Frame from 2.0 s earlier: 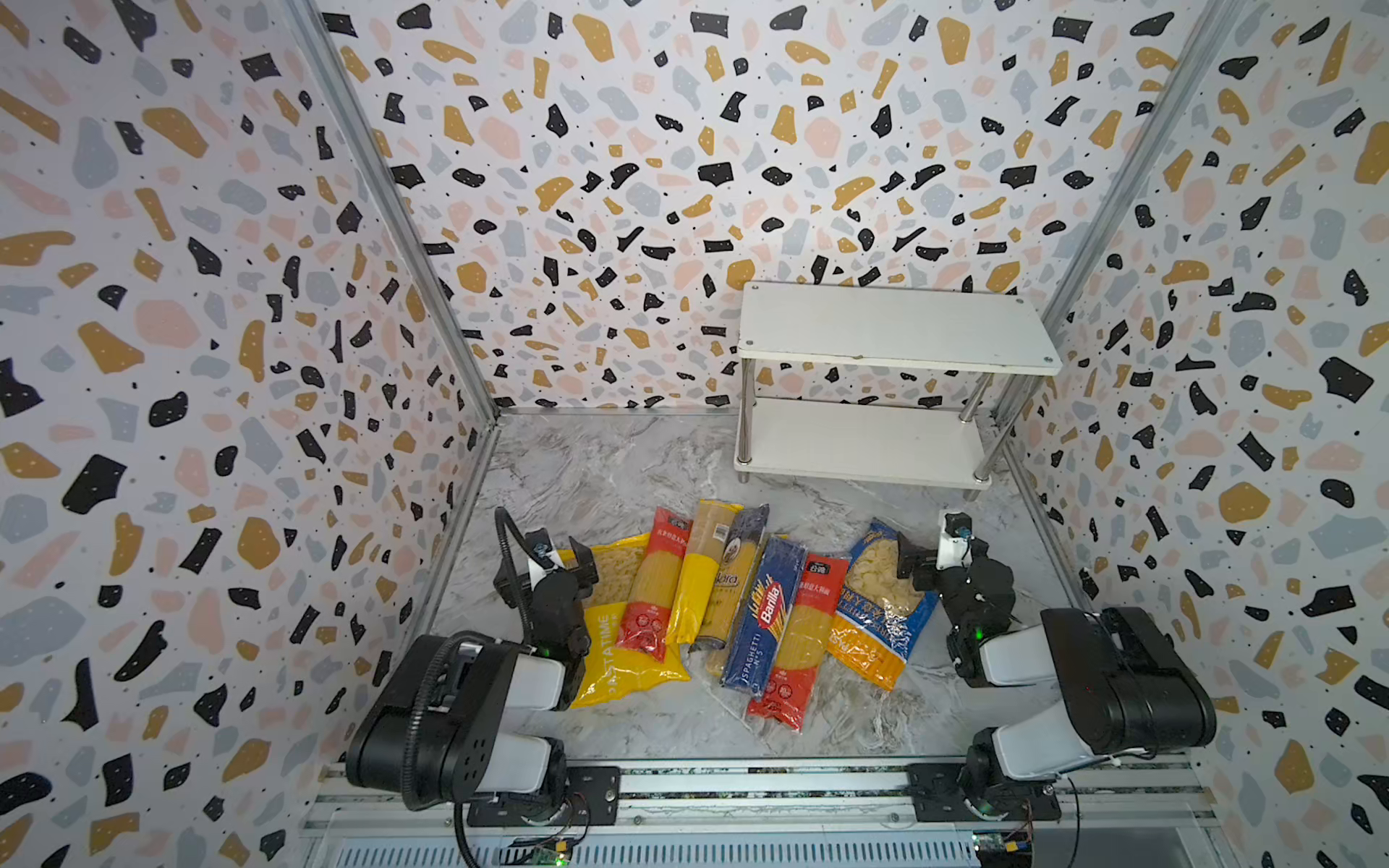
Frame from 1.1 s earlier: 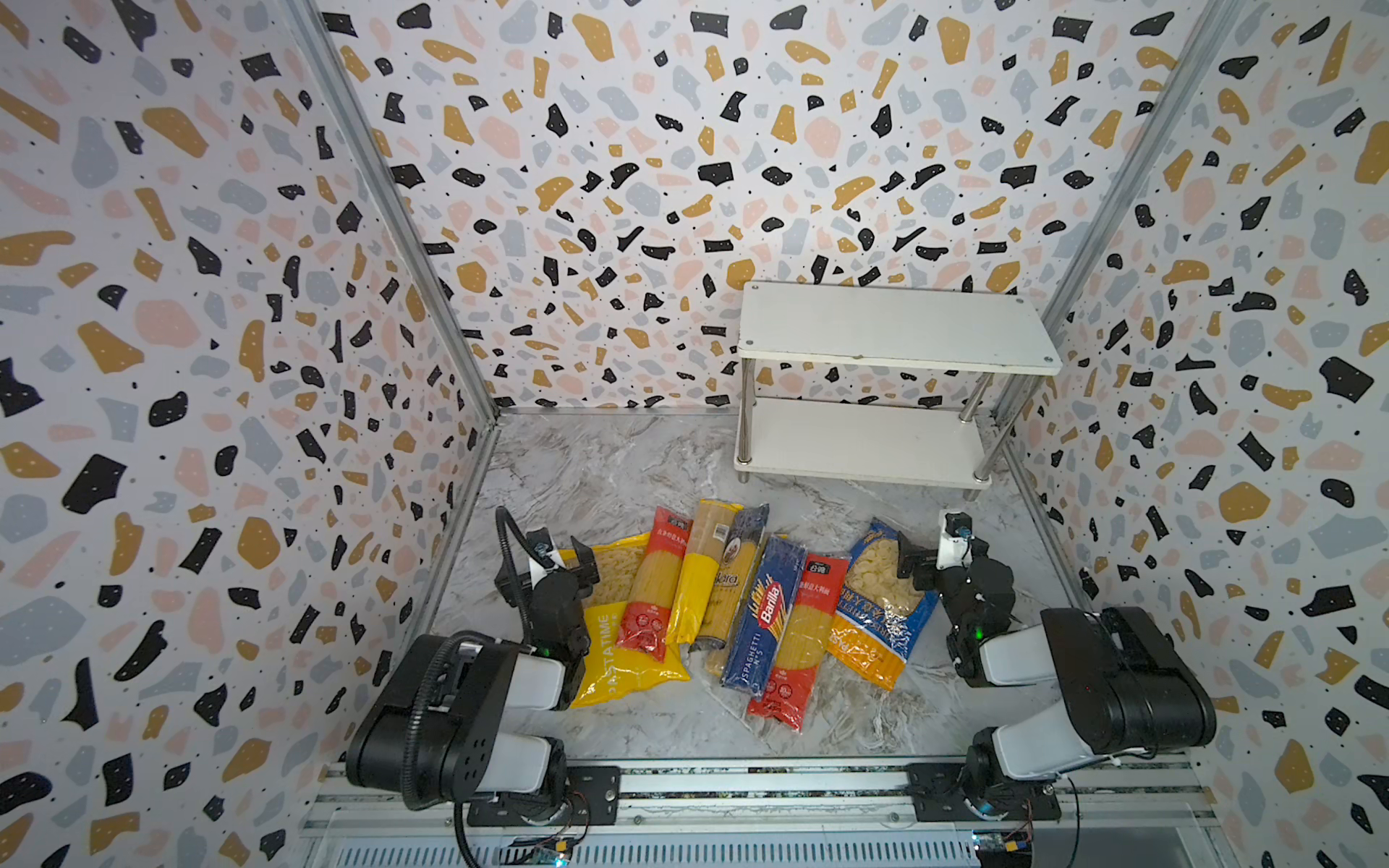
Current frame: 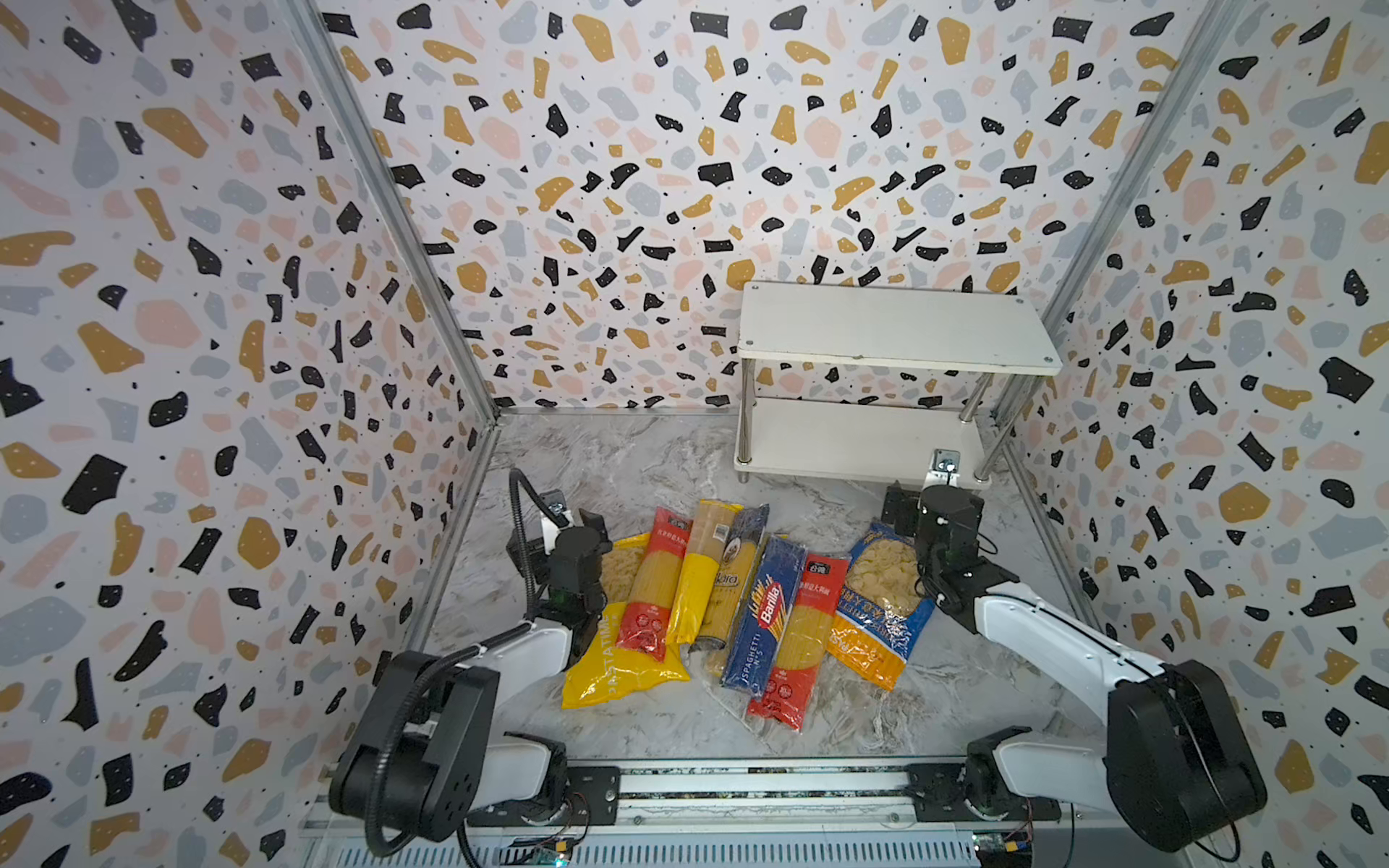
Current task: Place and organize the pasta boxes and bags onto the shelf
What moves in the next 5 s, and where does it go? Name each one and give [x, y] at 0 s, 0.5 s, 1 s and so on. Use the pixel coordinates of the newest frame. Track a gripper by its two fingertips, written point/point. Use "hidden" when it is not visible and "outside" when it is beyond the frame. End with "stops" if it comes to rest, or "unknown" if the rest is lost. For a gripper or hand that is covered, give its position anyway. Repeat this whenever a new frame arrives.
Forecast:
blue Barilla spaghetti pack: [762, 614] [762, 614] [762, 614] [762, 614] [762, 614] [764, 612] [783, 612] [802, 609] [813, 583] [827, 510] [852, 373]
robot's left gripper: [522, 530]/[579, 512] [543, 522]/[605, 500] [579, 500]/[643, 492] [590, 509]/[654, 509] [595, 508]/[659, 511] [600, 509]/[663, 512] [600, 511]/[664, 514] [605, 513]/[668, 515] [606, 513]/[670, 514] [607, 510]/[671, 510] [606, 500]/[670, 501]
robot's right gripper: [899, 484]/[958, 492] [816, 556]/[873, 559] [739, 635]/[796, 627] [721, 657]/[778, 649] [727, 654]/[779, 651] [739, 650]/[768, 650] [773, 648]/[796, 647] [795, 639]/[816, 639] [813, 620]/[832, 619] [824, 550]/[844, 548] [841, 429]/[864, 427]

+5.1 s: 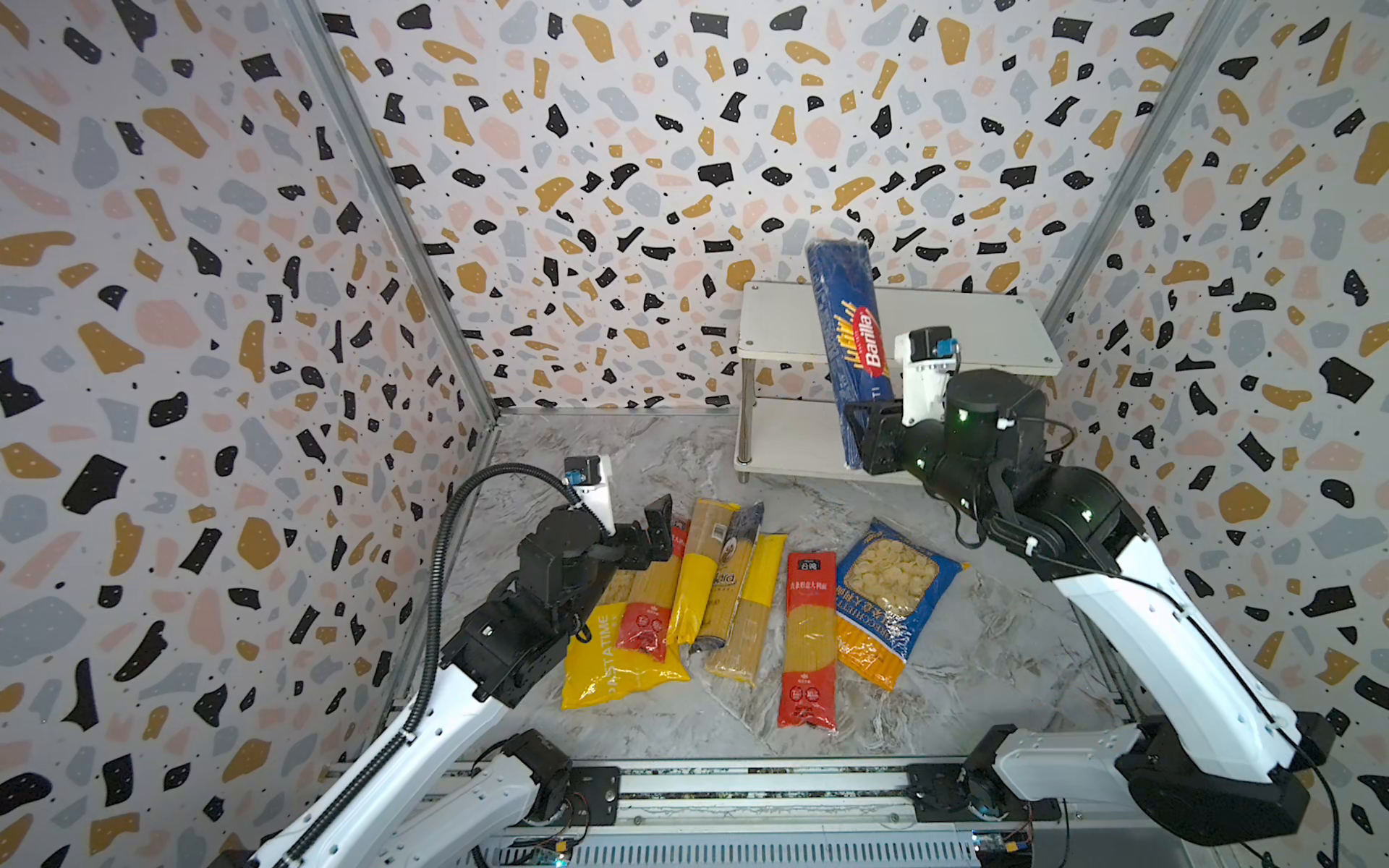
blue Barilla spaghetti pack: [855, 354] [948, 237] [1004, 268] [1055, 310] [1079, 320] [1070, 305] [1057, 284] [1034, 301] [1022, 321] stops
robot's left gripper: [605, 498]/[670, 499] [607, 489]/[672, 491] [621, 488]/[685, 491] [633, 486]/[695, 490] [635, 487]/[698, 492] [636, 486]/[698, 491] [632, 488]/[695, 491] [633, 488]/[696, 492] [632, 488]/[695, 491] [620, 490]/[683, 492] [615, 528]/[675, 526]
robot's right gripper: [847, 406]/[871, 404] [928, 287]/[954, 287] [988, 323]/[1014, 323] [1035, 354]/[1061, 356] [1053, 356]/[1078, 359] [1051, 349]/[1076, 352] [1033, 324]/[1056, 326] [1017, 331]/[1045, 333] [1010, 305]/[1067, 307] [980, 321]/[1050, 324] [835, 472]/[894, 461]

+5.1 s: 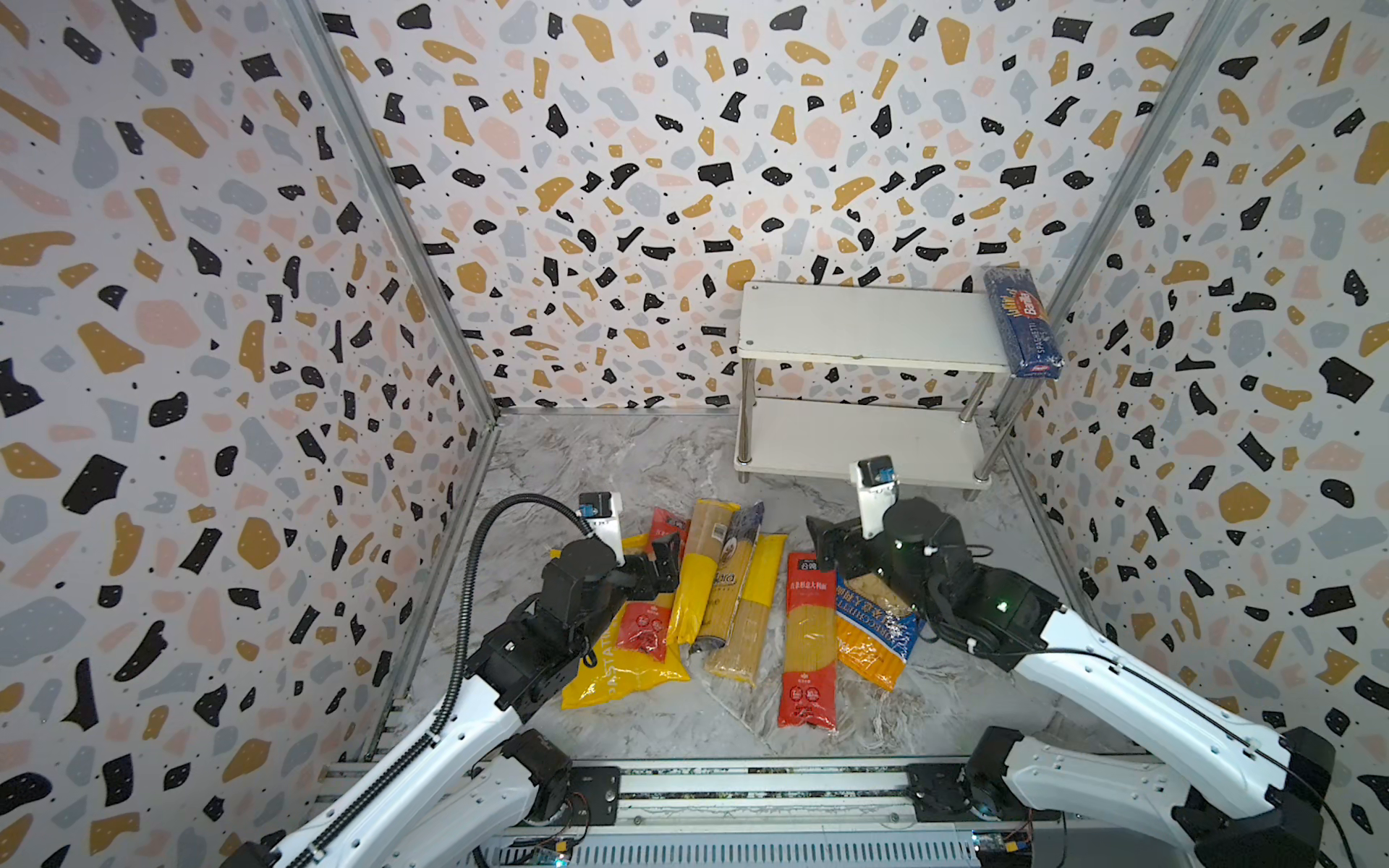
red spaghetti pack: [810, 638] [810, 638] [810, 638] [802, 632] [798, 628] [808, 628] [824, 620] [838, 610] [853, 542] [875, 419] [929, 346]
robot's left gripper: [618, 538]/[678, 536] [642, 561]/[699, 563] [670, 589]/[725, 599] [688, 586]/[742, 601] [683, 569]/[740, 587] [696, 528]/[755, 551] [700, 528]/[759, 551] [709, 522]/[768, 545] [722, 490]/[784, 513] [725, 486]/[787, 511] [796, 396]/[862, 426]
robot's right gripper: [808, 518]/[865, 502] [758, 626]/[811, 604] [779, 665]/[833, 652] [781, 678]/[836, 670] [785, 664]/[809, 662] [796, 667]/[816, 666] [820, 648]/[836, 648] [833, 639]/[846, 640] [852, 579]/[865, 577] [874, 473]/[890, 469] [920, 323]/[939, 321]

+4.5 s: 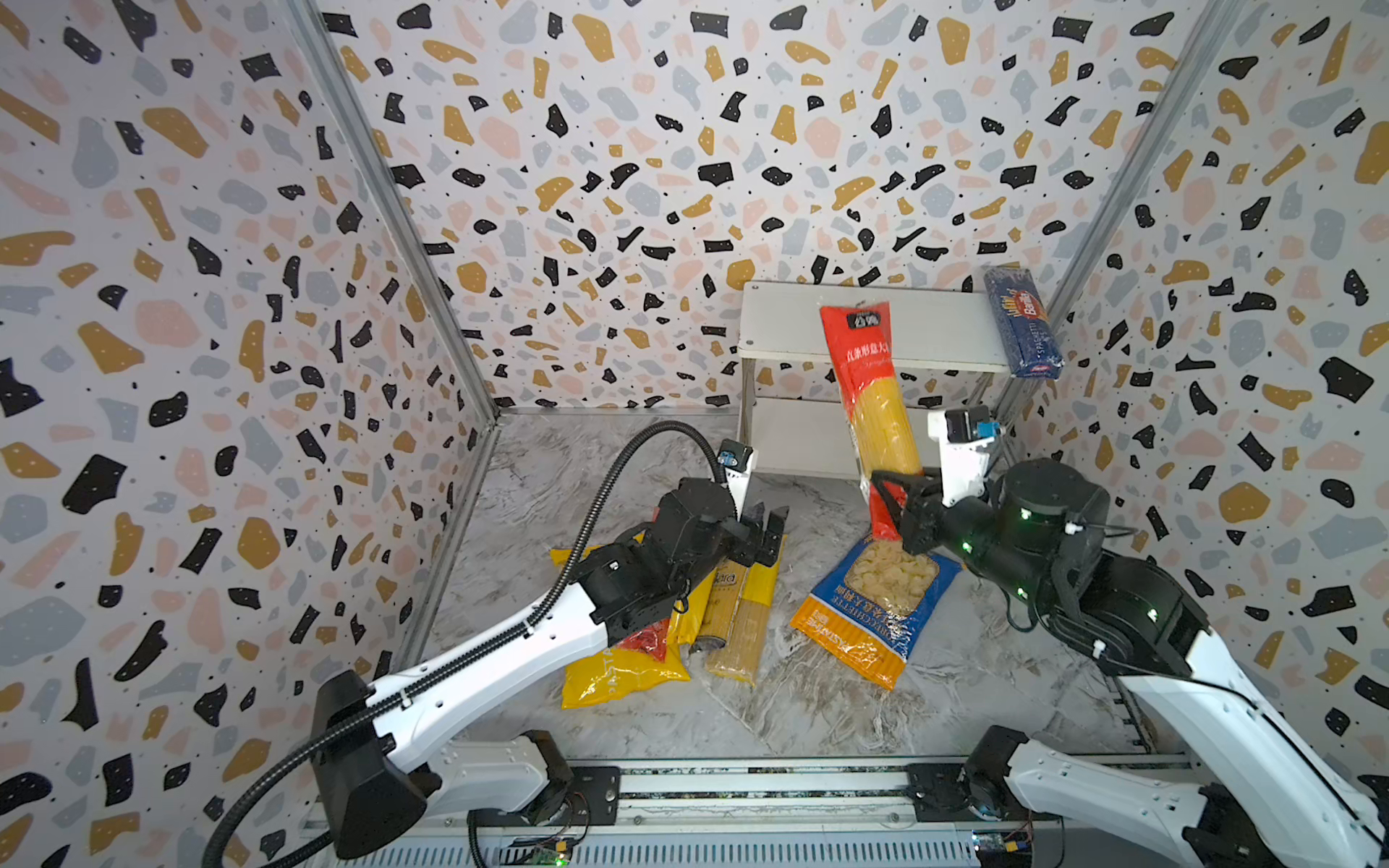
red spaghetti pack: [875, 419] [929, 346] [974, 290] [977, 303] [970, 328] stops
robot's left gripper: [725, 486]/[787, 511] [796, 396]/[862, 426] [819, 383]/[884, 418] [808, 406]/[870, 442] [801, 407]/[864, 443] [767, 442]/[829, 476] [681, 536]/[741, 557] [655, 557]/[715, 570] stops
robot's right gripper: [874, 473]/[890, 469] [920, 323]/[939, 321] [961, 325]/[976, 326] [966, 331]/[981, 333] [967, 310]/[1006, 315] [953, 322]/[1006, 325] [802, 518]/[847, 506] [738, 607]/[777, 594] [710, 615]/[745, 606] [710, 612]/[730, 609] [739, 602]/[747, 602]

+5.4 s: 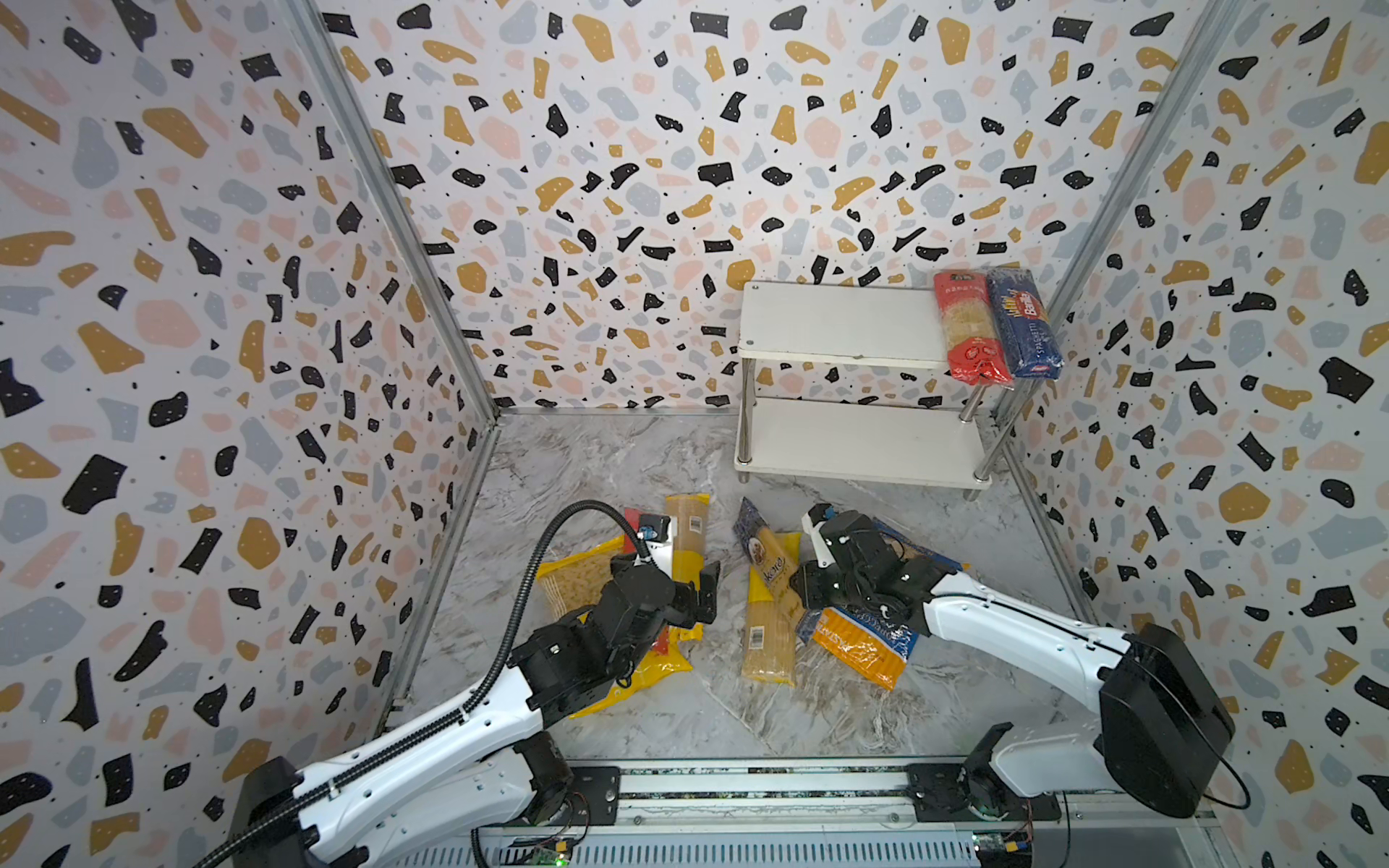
navy and clear spaghetti pack: [777, 569] [798, 569] [797, 568] [799, 564] [805, 575] [801, 564] [842, 430] [861, 311] [887, 259] [912, 281] [917, 305]
robot's left gripper: [657, 554]/[718, 566] [660, 556]/[721, 568] [660, 556]/[720, 567] [659, 557]/[720, 567] [655, 555]/[717, 565] [645, 553]/[706, 562] [652, 543]/[715, 554] [690, 474]/[757, 491] [677, 489]/[743, 506] stops
robot's right gripper: [790, 581]/[800, 580] [786, 597]/[832, 584] [799, 620]/[844, 605] [805, 611]/[821, 606] [810, 621]/[826, 617] [808, 609]/[822, 606] [840, 497]/[857, 490] [841, 353]/[865, 347] [893, 322]/[916, 320] [907, 330]/[930, 329] [912, 332]/[942, 331]

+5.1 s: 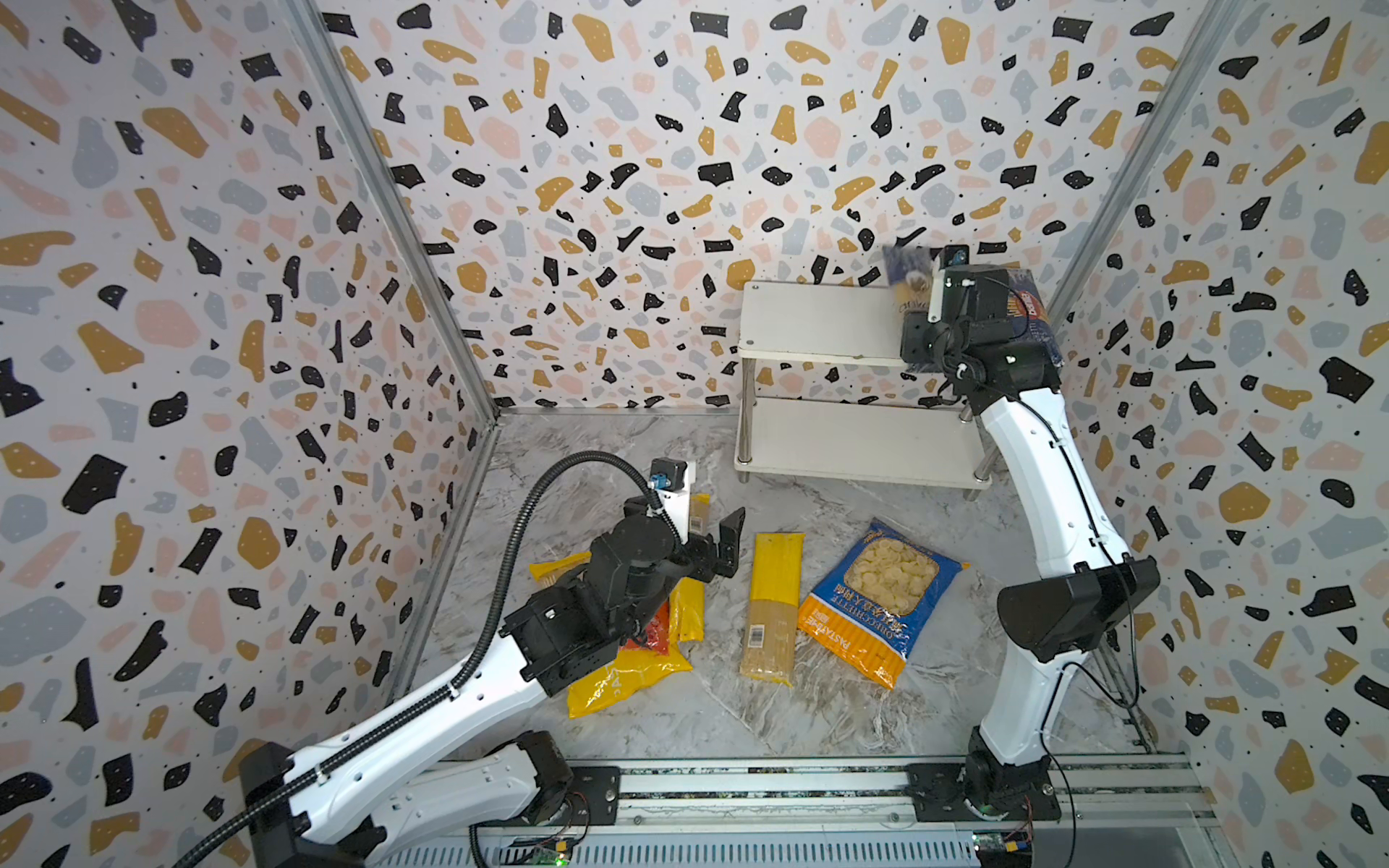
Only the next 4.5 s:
robot's left gripper: [678, 495]/[743, 512] [674, 495]/[740, 511] [659, 509]/[725, 523] [635, 534]/[699, 543] [646, 564]/[706, 573] stops
robot's right gripper: [909, 323]/[946, 324] [917, 300]/[959, 302] [846, 363]/[899, 355] [788, 512]/[837, 492] [790, 618]/[838, 605] [764, 648]/[818, 643] [732, 644]/[785, 640] [745, 635]/[774, 633] [758, 644]/[777, 642] [784, 651]/[801, 649]

